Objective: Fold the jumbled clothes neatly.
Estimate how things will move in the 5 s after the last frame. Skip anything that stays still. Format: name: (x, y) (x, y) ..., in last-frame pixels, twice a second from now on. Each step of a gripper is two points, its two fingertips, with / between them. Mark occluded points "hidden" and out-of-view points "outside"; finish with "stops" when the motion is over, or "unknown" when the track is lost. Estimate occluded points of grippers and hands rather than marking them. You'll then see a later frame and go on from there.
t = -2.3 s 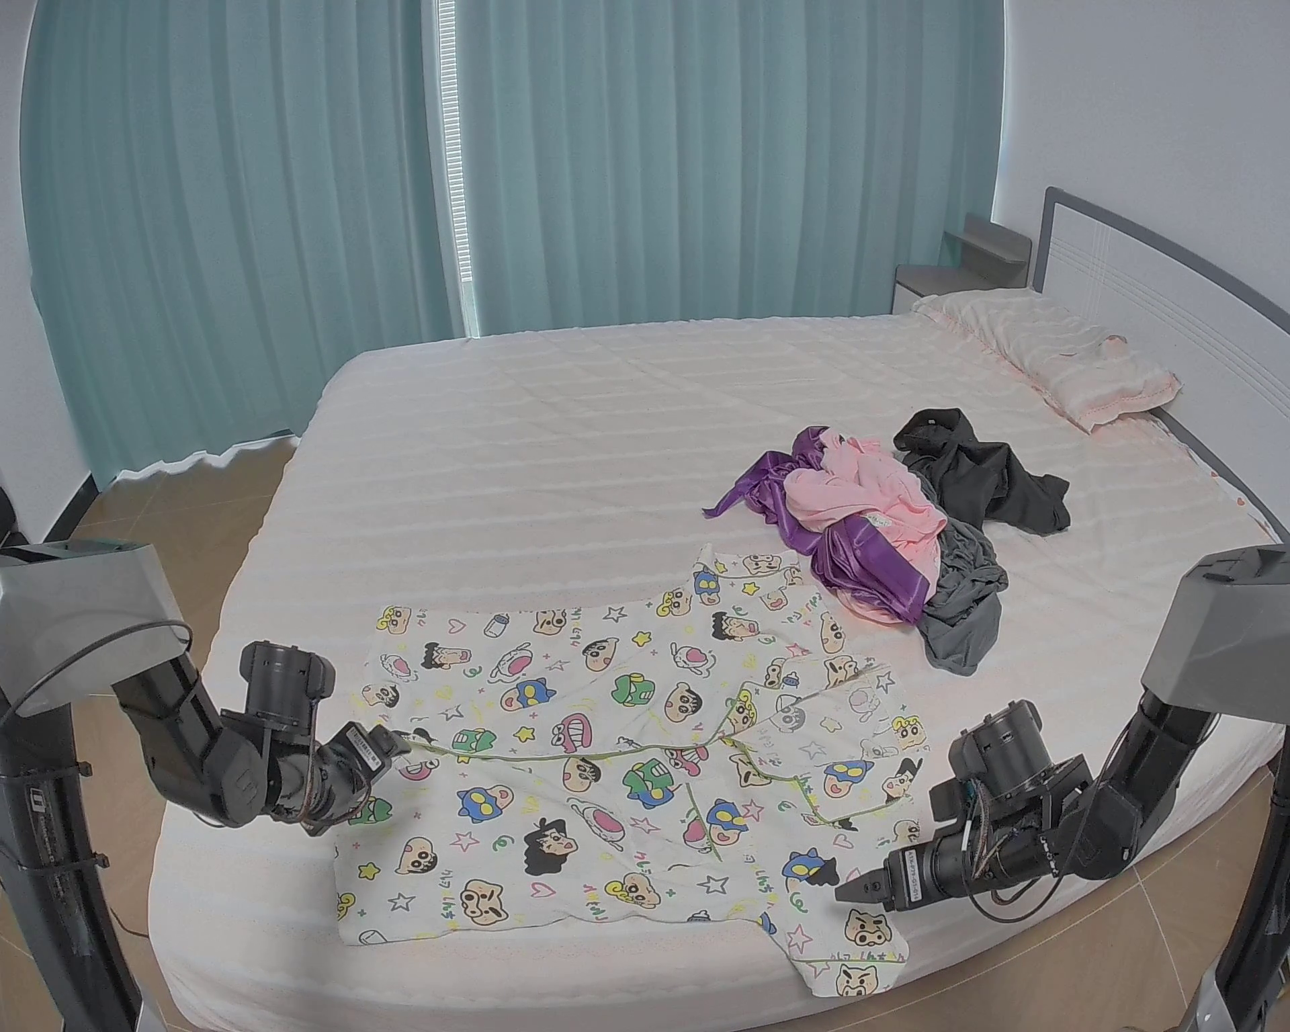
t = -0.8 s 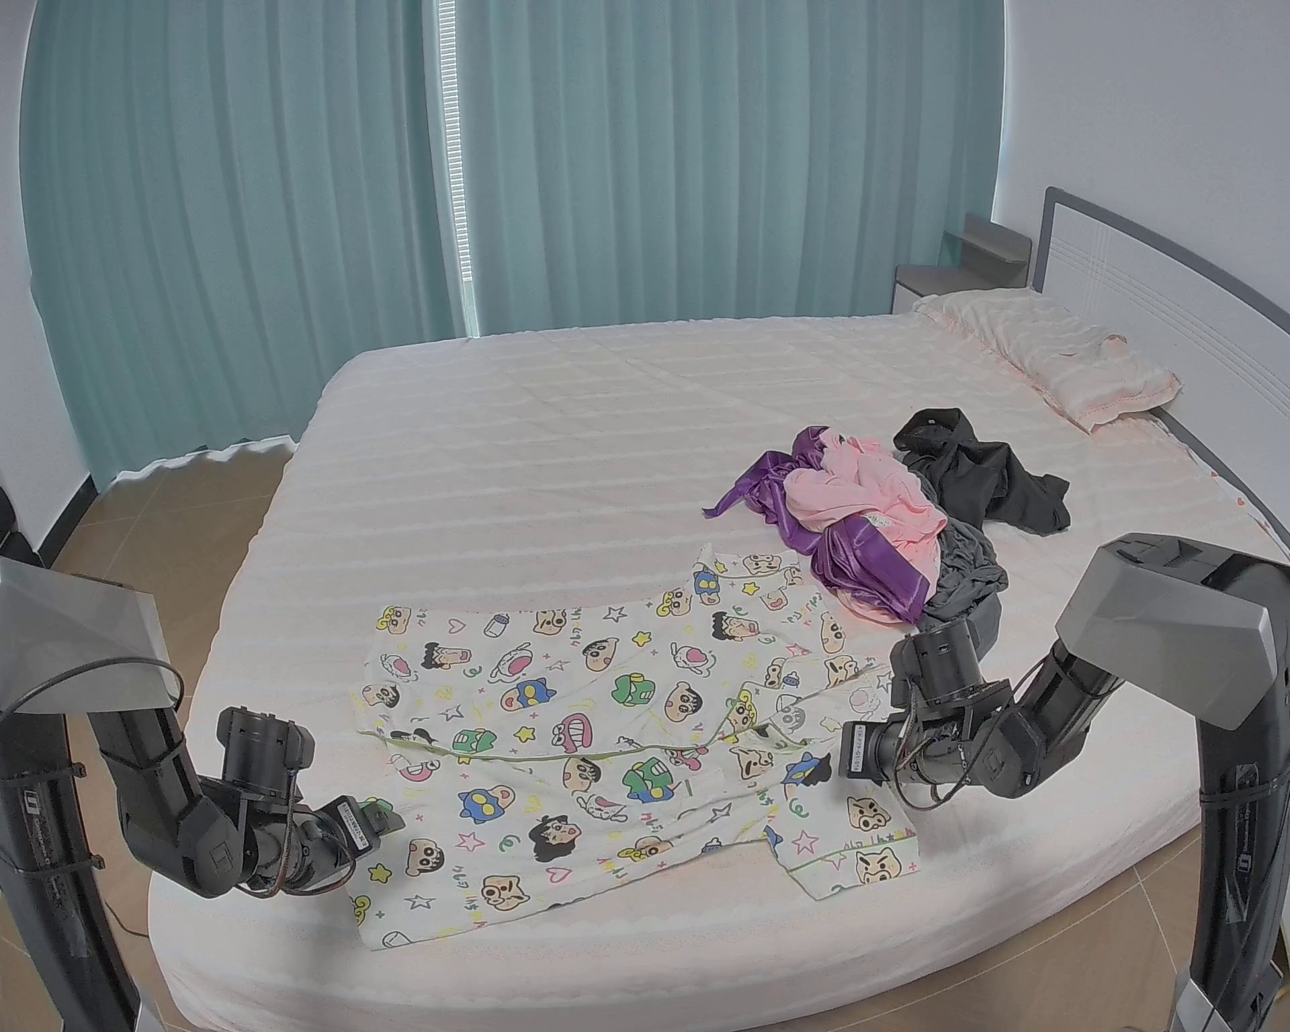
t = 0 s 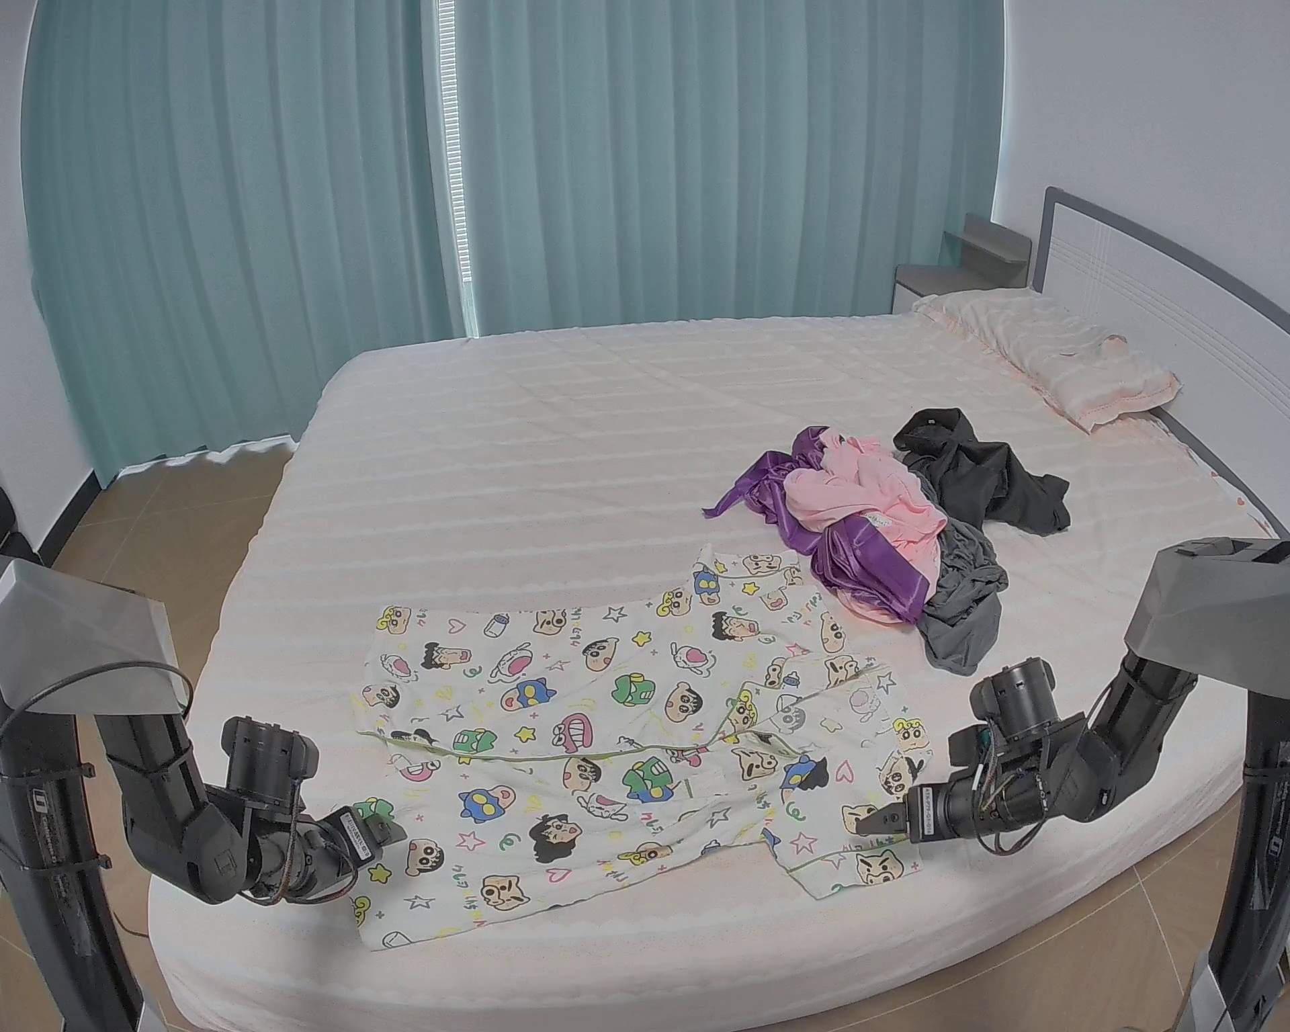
white cartoon-print pajama shirt: (633, 746) (633, 746) (633, 746) (633, 746) (633, 746) (633, 746) (633, 748) (635, 758) (636, 769) (633, 787) (631, 810)
robot's left gripper: (329, 874)/(400, 836) (329, 872)/(400, 833) (327, 878)/(398, 840) (318, 909)/(397, 883) (338, 921)/(427, 907) (364, 928)/(450, 917) (398, 925)/(402, 924) (353, 897)/(357, 896) (348, 921)/(352, 920) (345, 953)/(350, 953) (332, 987)/(337, 987)
robot's right gripper: (862, 830)/(936, 824) (840, 860)/(918, 846) (876, 857)/(880, 856) (865, 848)/(869, 848) (873, 854)/(877, 854) (880, 859)/(883, 859) (883, 858)/(887, 858) (894, 872)/(898, 871) (910, 918)/(913, 917) (937, 936)/(941, 934) (957, 950)/(961, 947)

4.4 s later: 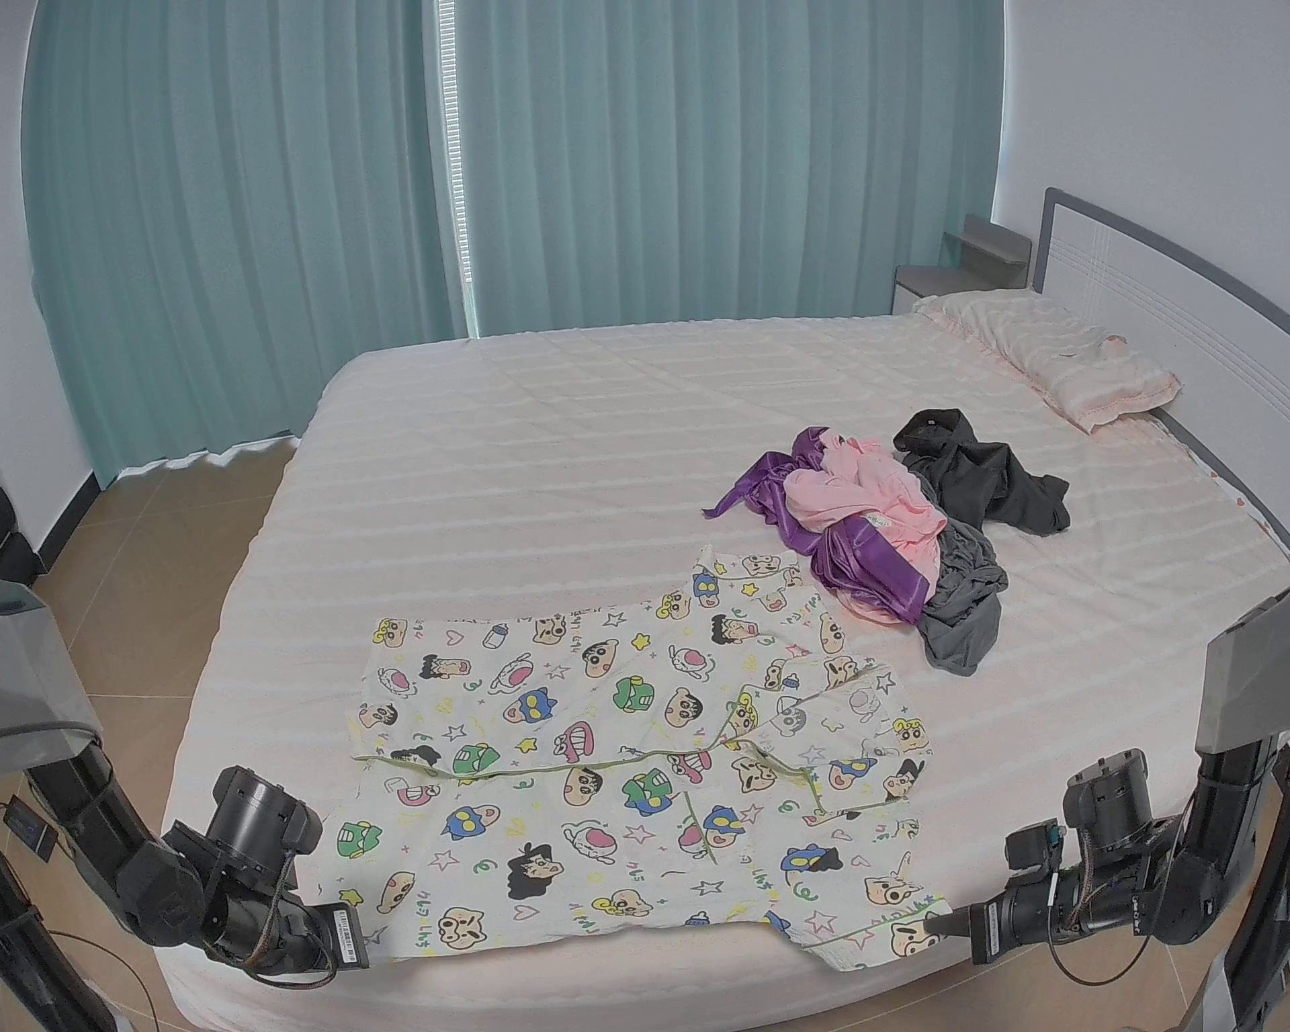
white cartoon-print pajama shirt: (633, 782) (631, 805) (631, 828) (632, 825) (633, 800) (631, 784) (631, 776) stops
robot's left gripper: (345, 953)/(350, 953) (335, 982)/(339, 982) (326, 1016)/(331, 1017) (336, 969)/(341, 969) (338, 898)/(343, 897) (339, 850)/(344, 849) (353, 818)/(357, 816) (354, 797)/(358, 796) (366, 796)/(370, 794) (327, 798)/(403, 762) (333, 807)/(395, 747)
robot's right gripper: (931, 927)/(934, 926) (955, 949)/(958, 946) (969, 972)/(972, 969) (974, 939)/(977, 936) (959, 847)/(962, 845) (942, 795)/(945, 794) (914, 762)/(917, 761) (889, 747)/(892, 747) (887, 751)/(891, 752) (859, 743)/(916, 755) (847, 685)/(901, 749)

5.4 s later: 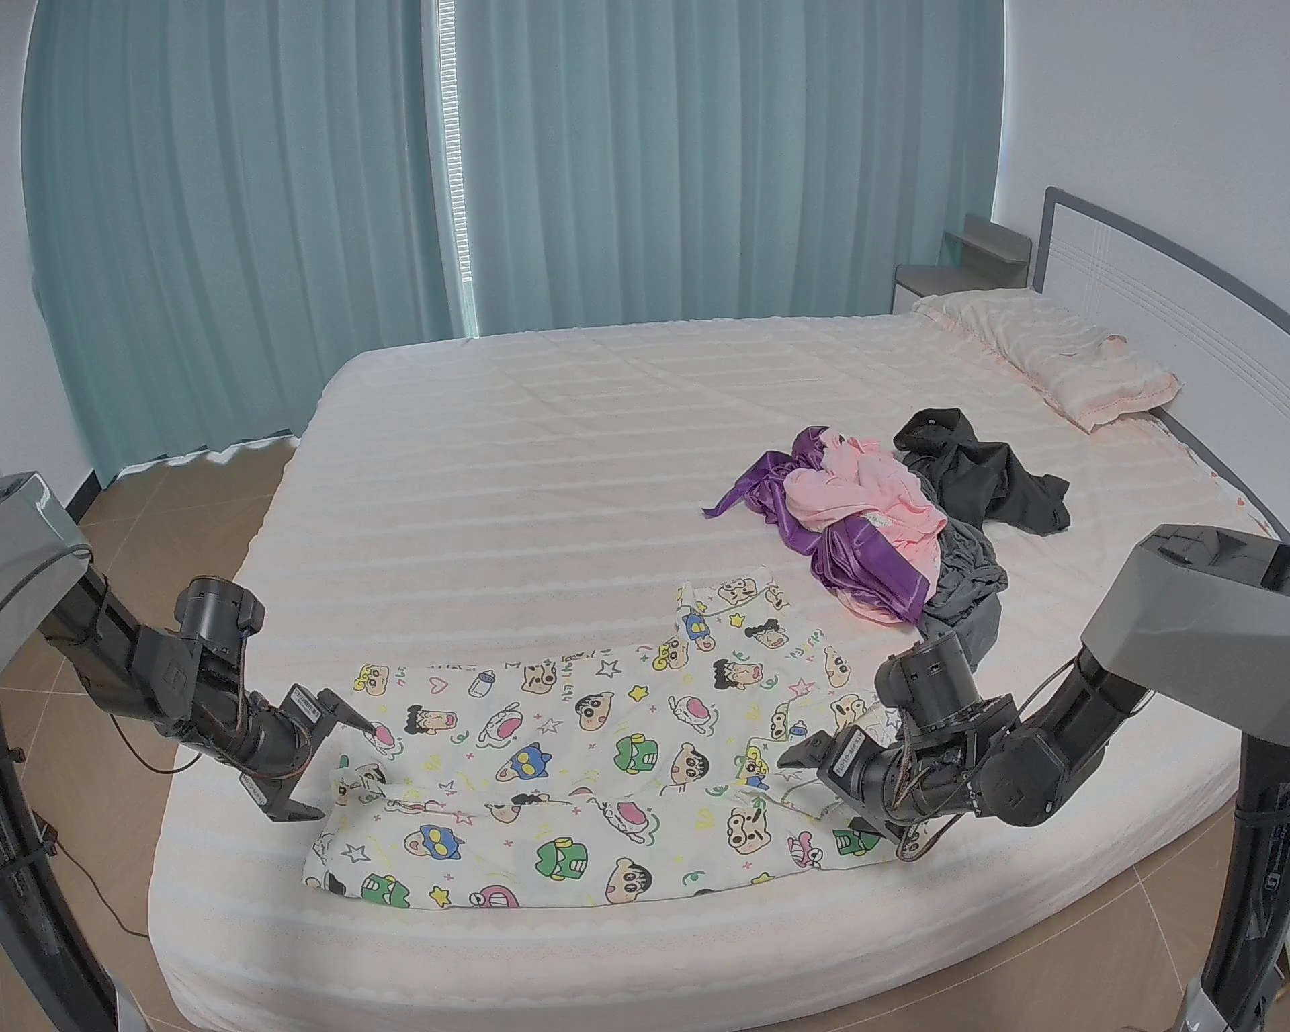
robot's right gripper: (787, 766)/(855, 823) (793, 777)/(869, 822) (811, 746)/(884, 796) (812, 737)/(884, 780) (828, 745)/(862, 765) (862, 750)/(865, 752) (847, 748)/(889, 769) (797, 736)/(873, 781) (780, 761)/(857, 800) (760, 767)/(840, 803) (815, 782)/(819, 784)

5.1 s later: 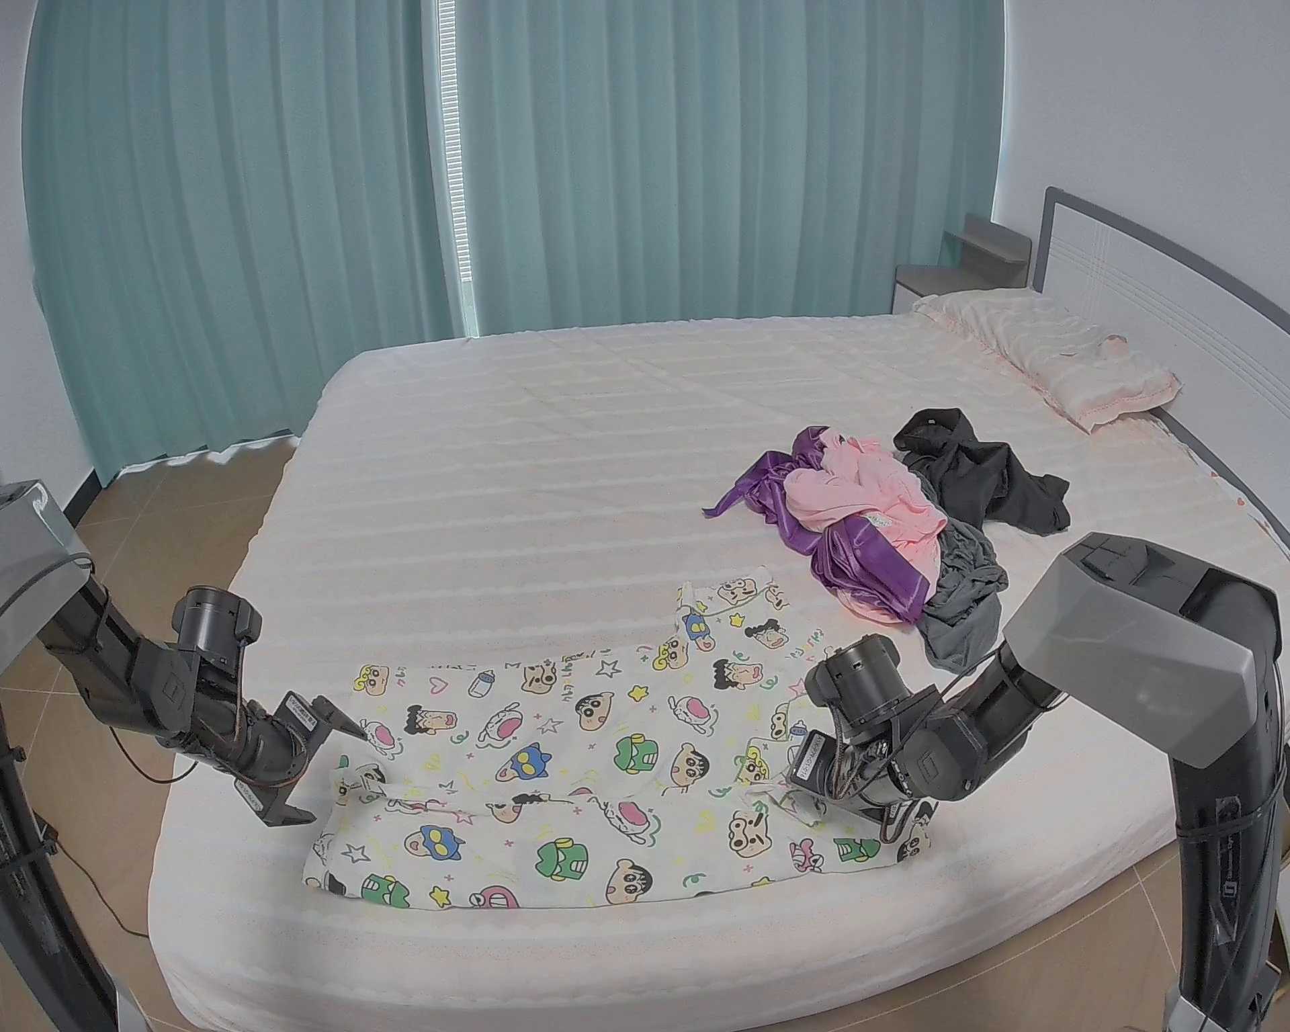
robot's right gripper: (819, 784)/(822, 786) (836, 769)/(839, 770) (846, 752)/(850, 754) (860, 773)/(865, 774) (856, 792)/(860, 793) (816, 835)/(919, 846) (817, 774)/(913, 793) (840, 792)/(909, 802) (851, 788)/(915, 802) (868, 801)/(895, 807) (893, 814)/(896, 814)

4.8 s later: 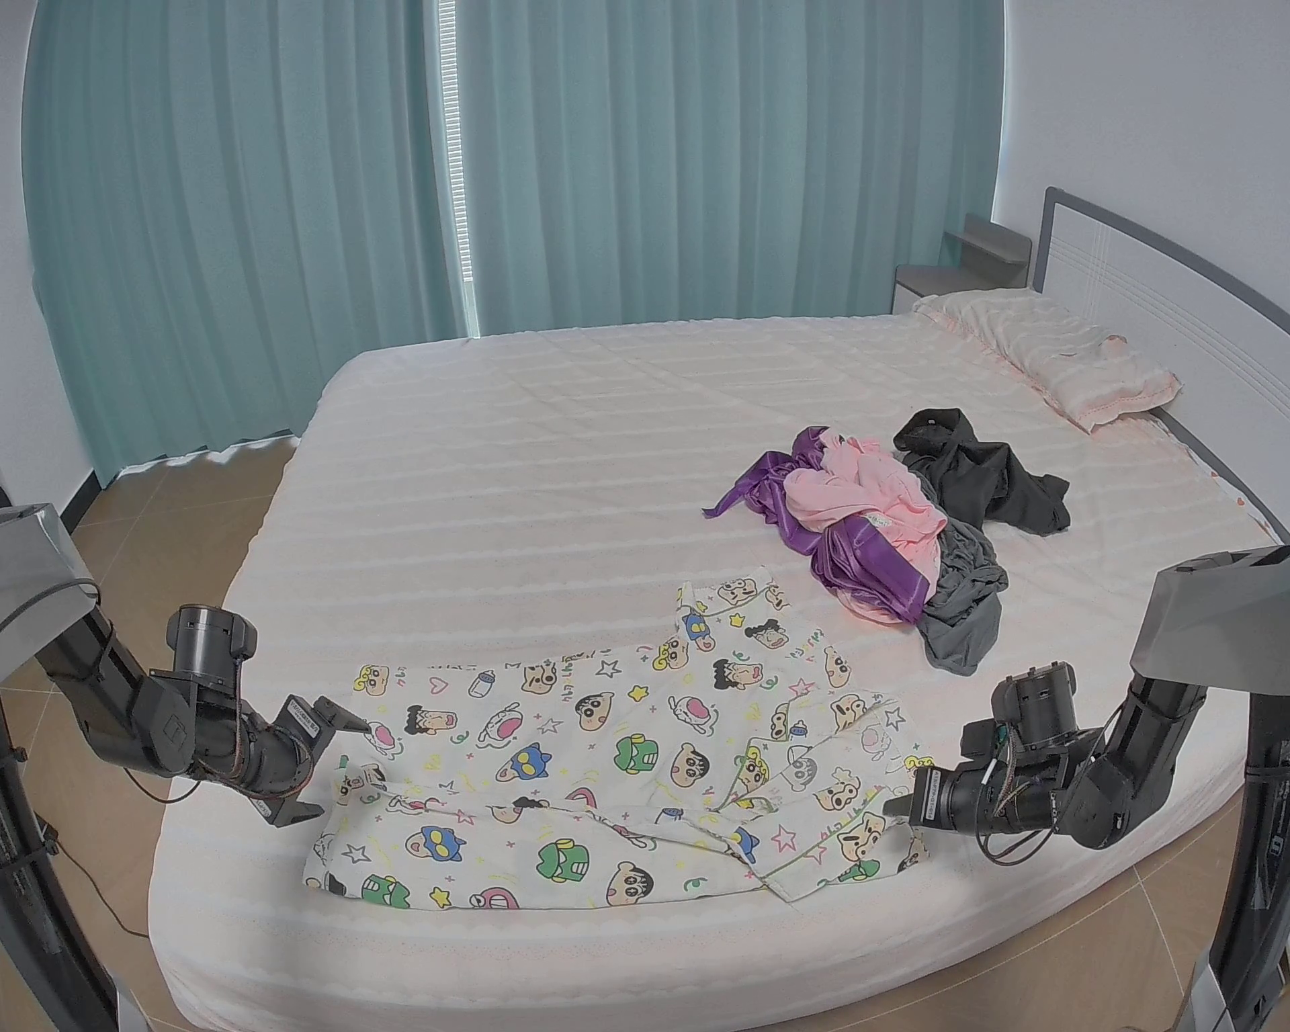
white cartoon-print pajama shirt: (629, 768) (631, 770) (633, 772) (633, 772) (633, 772) (633, 772) (633, 772) (632, 775) (631, 780) (630, 802) (629, 825)
robot's left gripper: (322, 808)/(366, 732) (322, 808)/(366, 732) (322, 808)/(367, 733) (322, 807)/(367, 732) (321, 805)/(365, 729) (321, 805)/(365, 729) (321, 805)/(365, 729) (321, 805)/(365, 729) (324, 799)/(365, 719) (326, 793)/(366, 712) (305, 841)/(373, 813)
robot's right gripper: (888, 805)/(890, 806) (898, 841)/(901, 841) (870, 858)/(932, 861) (774, 813)/(856, 813) (627, 839)/(720, 834) (602, 863)/(695, 854) (607, 832)/(700, 826) (612, 793)/(703, 795) (641, 740)/(730, 768) (766, 715)/(842, 754) (800, 732)/(872, 774)

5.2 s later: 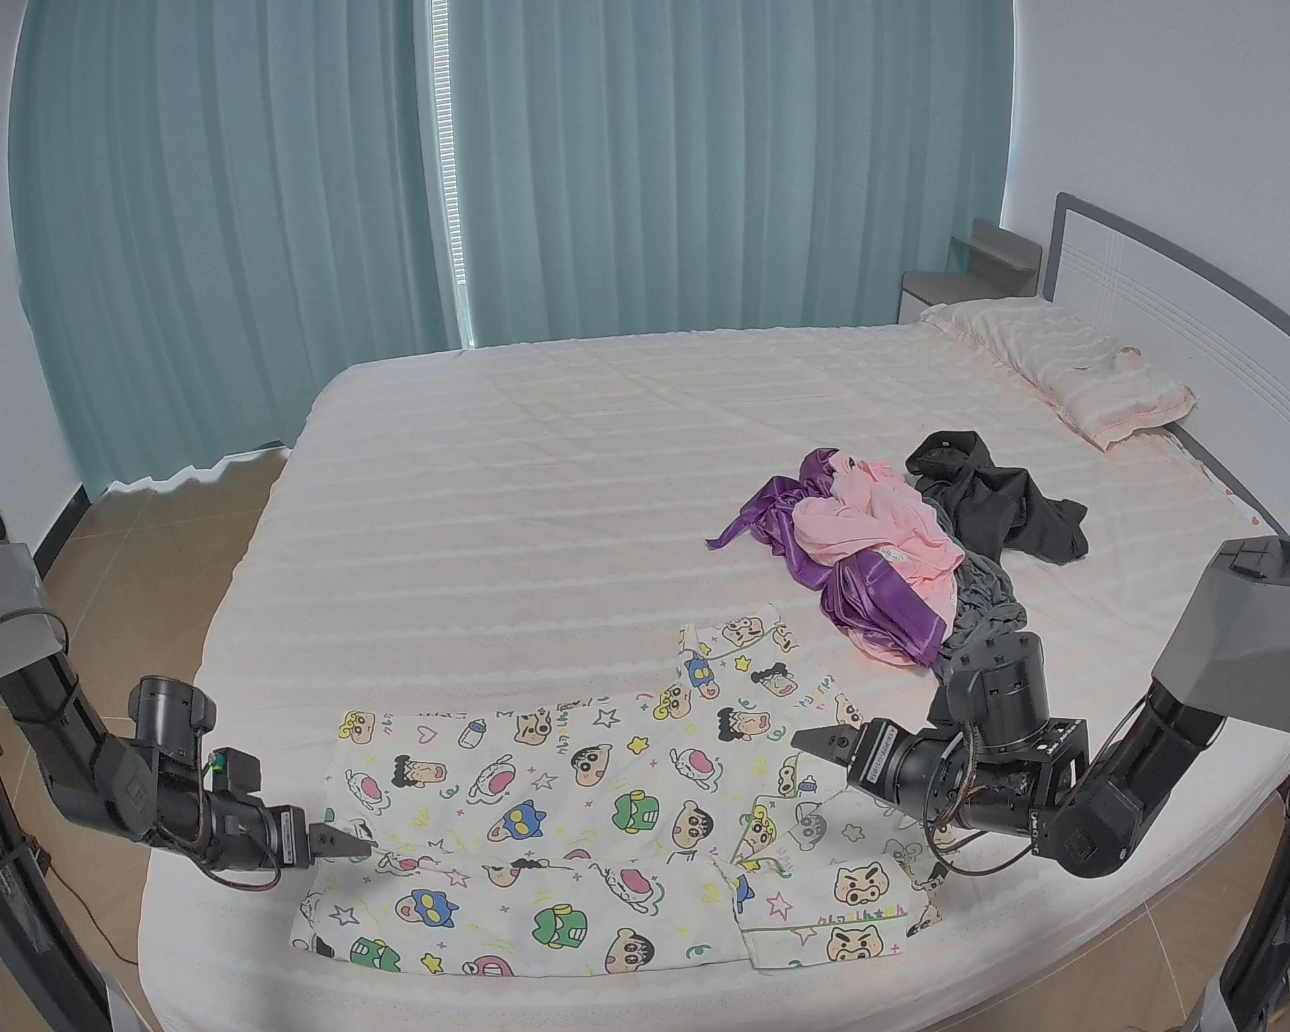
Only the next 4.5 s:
robot's left gripper: (296, 860)/(365, 858) (292, 869)/(363, 892) (309, 905)/(379, 929) (328, 917)/(331, 918) (327, 948)/(330, 949) (321, 958)/(325, 960) (310, 965)/(328, 972) (274, 920)/(353, 946) (291, 860)/(357, 875) (319, 868)/(384, 891)
robot's right gripper: (799, 740)/(871, 781) (799, 750)/(870, 789) (798, 751)/(870, 791) (798, 752)/(870, 792) (799, 758)/(872, 797) (799, 760)/(872, 799) (800, 763)/(873, 801) (839, 804)/(914, 816) (856, 845)/(915, 834) (850, 866)/(909, 848)

